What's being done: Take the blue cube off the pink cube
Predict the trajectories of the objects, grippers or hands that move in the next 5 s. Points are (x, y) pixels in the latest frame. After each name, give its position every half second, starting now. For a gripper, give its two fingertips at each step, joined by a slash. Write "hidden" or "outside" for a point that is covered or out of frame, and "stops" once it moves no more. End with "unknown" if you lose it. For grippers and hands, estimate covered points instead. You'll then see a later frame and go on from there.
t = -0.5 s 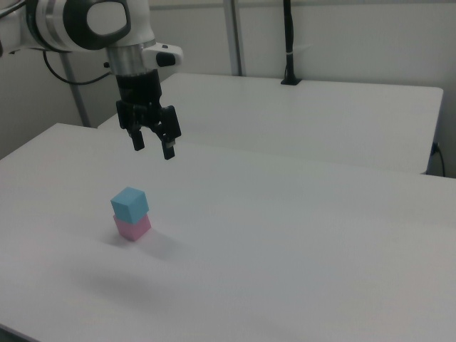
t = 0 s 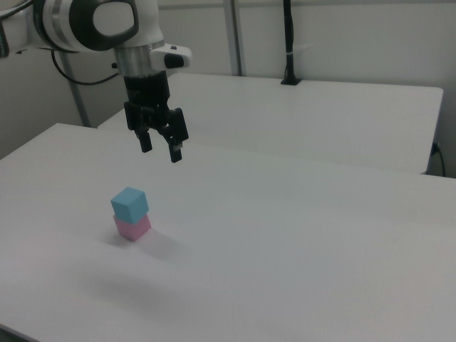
blue cube: (130, 205) (130, 205) (130, 205) (130, 205) (130, 205) (128, 202) (122, 191) (112, 178) stops
gripper: (178, 160)/(151, 152) (178, 160)/(151, 152) (176, 160)/(149, 151) (148, 159)/(119, 155) (144, 185)/(120, 182) (145, 205)/(120, 203) (134, 194)/(118, 193) (119, 173)/(106, 170) (120, 181)/(105, 178) (121, 167)/(101, 163) (134, 137)/(113, 131)

